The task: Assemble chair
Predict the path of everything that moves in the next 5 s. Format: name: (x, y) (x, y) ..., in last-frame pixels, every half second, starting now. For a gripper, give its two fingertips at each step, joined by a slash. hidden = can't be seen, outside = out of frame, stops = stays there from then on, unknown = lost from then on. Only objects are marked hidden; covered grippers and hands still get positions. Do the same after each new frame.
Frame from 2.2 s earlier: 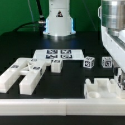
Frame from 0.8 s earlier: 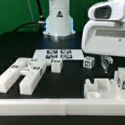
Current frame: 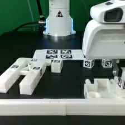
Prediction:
gripper: (120, 76)/outside (118, 76)/outside (120, 75)/outside (121, 74)/outside (124, 74)/outside outside (122, 71)/outside (115, 72)/outside (109, 73)/outside (110, 74)/outside (116, 75)/outside

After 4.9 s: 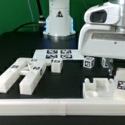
white chair seat: (105, 91) (105, 91) (107, 91) (107, 91) (107, 90) (107, 90) (105, 91) (105, 91) (105, 91) (105, 91) (101, 90)
white chair leg: (122, 83) (122, 84) (123, 84) (124, 84) (124, 84) (124, 84) (123, 84) (123, 84) (122, 84) (122, 84) (118, 83)
gripper: (116, 75)/outside (118, 75)/outside (122, 75)/outside (124, 74)/outside outside outside outside (114, 72)/outside (104, 73)/outside (101, 75)/outside (108, 76)/(123, 77)

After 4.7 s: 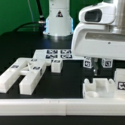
white chair seat: (105, 91) (99, 90) (101, 89) (103, 89) (105, 89) (104, 88) (104, 89) stops
white chair leg: (122, 84) (115, 83) (116, 83) (118, 83) (120, 83) (122, 82) (120, 83) stops
gripper: (101, 75)/outside (109, 76)/(122, 77) (110, 75)/(123, 79) (116, 74)/outside (118, 74)/(124, 79) (124, 74)/outside outside (124, 72)/outside (112, 56)/(122, 62) (110, 58)/(121, 64) (92, 54)/(107, 58)

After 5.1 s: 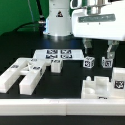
gripper: (91, 55)/(108, 58) (75, 57)/(99, 59) (65, 59)/(89, 60) (52, 57)/(73, 58) (45, 54)/(65, 56) (39, 57)/(60, 56) (40, 54)/(60, 55) (42, 54)/(62, 55) (45, 57)/(65, 57) (46, 60)/(67, 61) (47, 62)/(67, 63)

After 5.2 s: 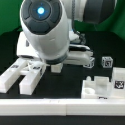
white chair leg: (57, 65) (57, 65) (57, 65) (57, 65) (59, 64) (63, 59) (65, 56) (68, 54) (71, 55) (73, 56) (75, 55)
white chair backrest: (24, 74) (23, 74) (22, 74) (21, 73) stops
gripper: (47, 62)/(67, 63) (50, 66)/(70, 66) (48, 68)/(67, 69) (49, 68)/(66, 69) (53, 68)/(61, 68) (60, 59)/(69, 61) (60, 60)/(69, 62) (64, 55)/(75, 57) (67, 57)/(78, 58) (65, 52)/(77, 53) (67, 46)/(81, 47)

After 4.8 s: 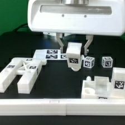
white chair leg: (74, 56) (77, 53) (85, 57) (90, 62) (97, 68) (93, 72) (93, 75) (93, 75) (93, 79) (91, 80) (93, 80)
gripper: (67, 53)/(80, 54) (69, 48)/(82, 49) (80, 52)/(94, 52) (84, 56)/(98, 57) (93, 61)/(107, 61) (85, 64)/(99, 65) (87, 66)/(100, 67) (88, 67)/(101, 68) (88, 71)/(101, 72) (88, 71)/(101, 72) (80, 70)/(108, 73)

